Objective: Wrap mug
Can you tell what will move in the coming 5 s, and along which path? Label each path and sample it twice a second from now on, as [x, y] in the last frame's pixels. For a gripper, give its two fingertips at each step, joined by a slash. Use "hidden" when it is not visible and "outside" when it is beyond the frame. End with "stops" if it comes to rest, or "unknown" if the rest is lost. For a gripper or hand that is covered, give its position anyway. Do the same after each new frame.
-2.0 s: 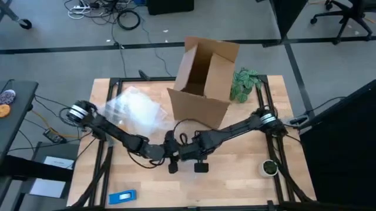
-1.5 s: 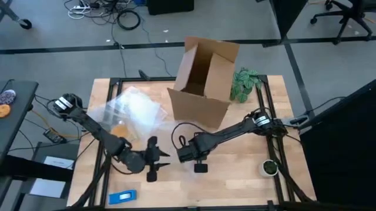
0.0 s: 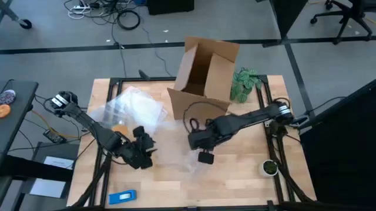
left gripper: [156, 142]/[157, 149] [155, 136]/[158, 141] [154, 130]/[158, 134] [154, 131]/[159, 136] [153, 132]/[160, 137] [150, 130]/[159, 136] [147, 127]/[156, 134] [144, 125]/[153, 131] [143, 128]/[151, 135] [145, 128]/[152, 135] [147, 131]/[152, 135]
right gripper: [192, 142]/[192, 152] [199, 143]/[198, 154] [204, 143]/[203, 156] [204, 143]/[203, 156] [204, 142]/[203, 157] [202, 143]/[201, 157] [199, 143]/[199, 157] [199, 142]/[199, 157] [198, 142]/[199, 157] [197, 144]/[197, 156] [196, 144]/[196, 155]

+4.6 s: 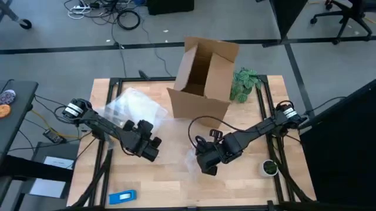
pink mug: [197, 155] [197, 155] [197, 155] [197, 155] [197, 154] [197, 154] [197, 154] [191, 153] [183, 153] [178, 152] [178, 151]
bubble wrap sheet: [141, 111] [141, 111] [141, 111] [141, 111] [143, 112] [145, 114] [147, 115] [153, 119] [159, 123] [166, 128] [174, 134]
left gripper: [146, 128]/[153, 135] [147, 132]/[152, 135] [148, 132]/[152, 134] [149, 132]/[151, 134] [150, 134]/[151, 136] [150, 137]/[152, 138] [150, 140]/[152, 141] [152, 144]/[154, 145] [154, 148]/[156, 150] [159, 154]/[160, 156] [168, 162]/[169, 164]

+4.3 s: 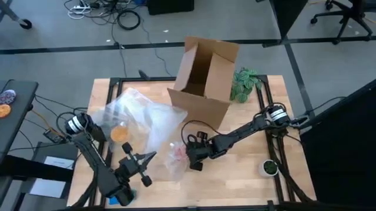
bubble wrap sheet: [163, 125] [171, 132] [179, 138] [189, 145] [197, 151] [197, 153] [196, 155] [194, 158] [191, 161] stops
left gripper: [156, 151]/[157, 153] [165, 159]/[166, 161] [174, 167]/[174, 169] [184, 173]/[184, 175] [192, 176]/[192, 177] [195, 179]/[195, 181] [194, 182]/[194, 184] [193, 183]/[193, 185] [191, 184]/[191, 186] [192, 181]/[192, 186] [194, 176]/[193, 186]
right gripper: [187, 147]/[187, 154] [197, 145]/[197, 152] [206, 144]/[206, 151] [218, 143]/[218, 147] [225, 142]/[226, 144] [219, 145]/[219, 147] [209, 150]/[209, 152] [198, 149]/[198, 151] [187, 148]/[187, 150] [182, 152]/[183, 154] [179, 158]/[180, 159]

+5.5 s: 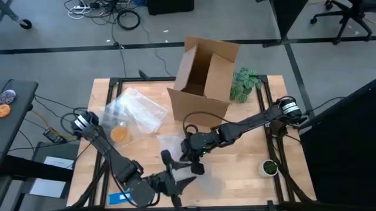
pink mug: [177, 149] [177, 149] hidden hidden hidden [181, 149] [182, 149] [184, 148] stops
left gripper: [192, 164]/[197, 176] [176, 161]/[181, 172] [175, 150]/[181, 159] [176, 148]/[182, 157] [174, 146]/[180, 154] [167, 144]/[172, 153] [166, 144]/[169, 153] [166, 144]/[167, 153] stops
right gripper: [179, 158]/[180, 160] [179, 152]/[180, 154] [178, 151]/[179, 153] [176, 149]/[178, 150] [175, 147]/[176, 148] [175, 146]/[176, 148] [176, 146]/[177, 148] [178, 145]/[179, 147] [188, 154]/[189, 156] [201, 165]/[202, 168] [200, 166]/[201, 171]

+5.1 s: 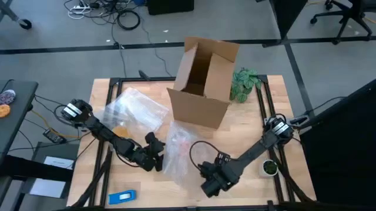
pink mug: [186, 148] [186, 148] [186, 148] [186, 148] [184, 148] [180, 148] [177, 148] [178, 148] [181, 148] [185, 149] [188, 150]
bubble wrap sheet: [189, 158] [188, 155] [186, 153] [184, 152] [179, 152] [175, 149] [173, 147] [176, 148] [184, 151] [192, 155] [199, 158]
right gripper: [198, 165]/[199, 171] [197, 155]/[199, 163] [192, 149]/[194, 159] [187, 143]/[189, 155] [184, 144]/[185, 154] [179, 143]/[180, 152] [176, 141]/[177, 150] [180, 141]/[181, 150] [190, 142]/[191, 150] [196, 145]/[197, 151] [193, 149]/[194, 154]

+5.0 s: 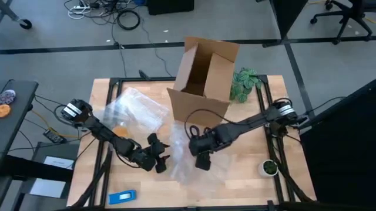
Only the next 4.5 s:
bubble wrap sheet: [184, 152] [183, 154] [184, 153] [184, 153] [183, 158] [182, 159] [184, 161] [187, 163] stops
bubble wrap sheet: [199, 158] [196, 159] [193, 158] [192, 159] [190, 164] [190, 164] [191, 165] [193, 166] stops
left gripper: [170, 146]/[170, 155] [168, 145]/[168, 156] [170, 144]/[171, 154] [171, 145]/[172, 156] [169, 151]/[166, 162] [166, 150]/[165, 162] [168, 151]/[168, 162] [175, 152]/[175, 164] [175, 154]/[175, 166] [178, 156]/[178, 167]
right gripper: [193, 149]/[194, 154] [186, 145]/[187, 149] [183, 143]/[185, 147] [182, 146]/[184, 149] [184, 155]/[185, 159] [183, 156]/[185, 159] [184, 158]/[185, 161] stops

